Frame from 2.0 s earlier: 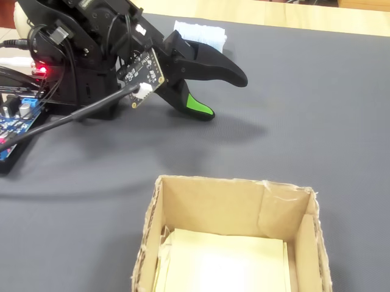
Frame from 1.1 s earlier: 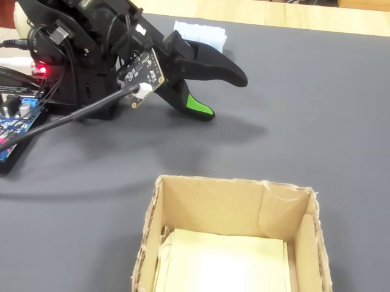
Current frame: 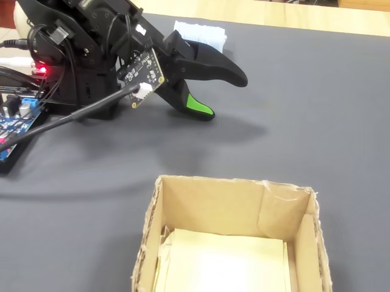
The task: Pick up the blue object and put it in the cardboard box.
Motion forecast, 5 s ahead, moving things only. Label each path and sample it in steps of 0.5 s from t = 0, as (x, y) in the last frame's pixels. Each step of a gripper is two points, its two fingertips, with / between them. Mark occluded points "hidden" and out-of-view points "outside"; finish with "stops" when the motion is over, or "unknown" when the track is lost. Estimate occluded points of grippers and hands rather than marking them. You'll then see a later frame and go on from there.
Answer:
light blue yarn spool: (199, 40) (199, 40) (199, 40) (199, 40) (199, 40) (199, 40) (199, 40) (205, 35) (209, 38) (211, 38) (212, 38)
black robot gripper: (213, 116)/(245, 84) (214, 112)/(245, 77) (214, 105)/(242, 66) (207, 88)/(229, 46) (194, 79)/(215, 34) (200, 52)/(218, 17) (191, 32)/(204, 4) (197, 44)/(208, 22) (205, 41)/(215, 20) (207, 29)/(218, 7) (207, 25)/(219, 2)

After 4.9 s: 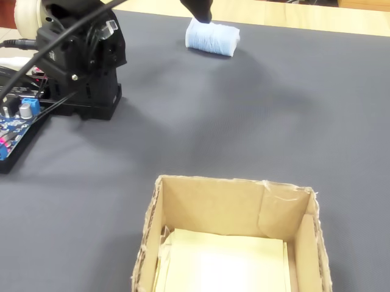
light blue yarn spool: (213, 38) (209, 40) (206, 43) (207, 43) (236, 35) (258, 31) (273, 41) (251, 109) (228, 173) (221, 202) (216, 228)
black robot gripper: (207, 23)/(219, 0) (205, 42)/(218, 18) (203, 60)/(218, 35) (205, 60)/(219, 36) (228, 54)/(249, 27) (248, 52)/(277, 21) (257, 66)/(297, 37) (226, 126)/(258, 124) (210, 180)/(228, 197) (222, 160)/(243, 163) (238, 129)/(263, 113)

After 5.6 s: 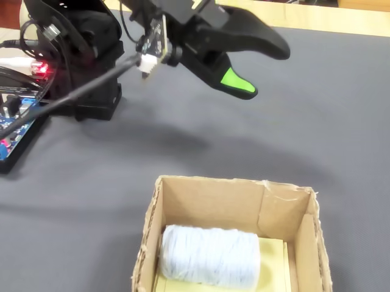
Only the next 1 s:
black robot gripper: (255, 94)/(286, 56) (235, 106)/(266, 73) (214, 119)/(246, 89)

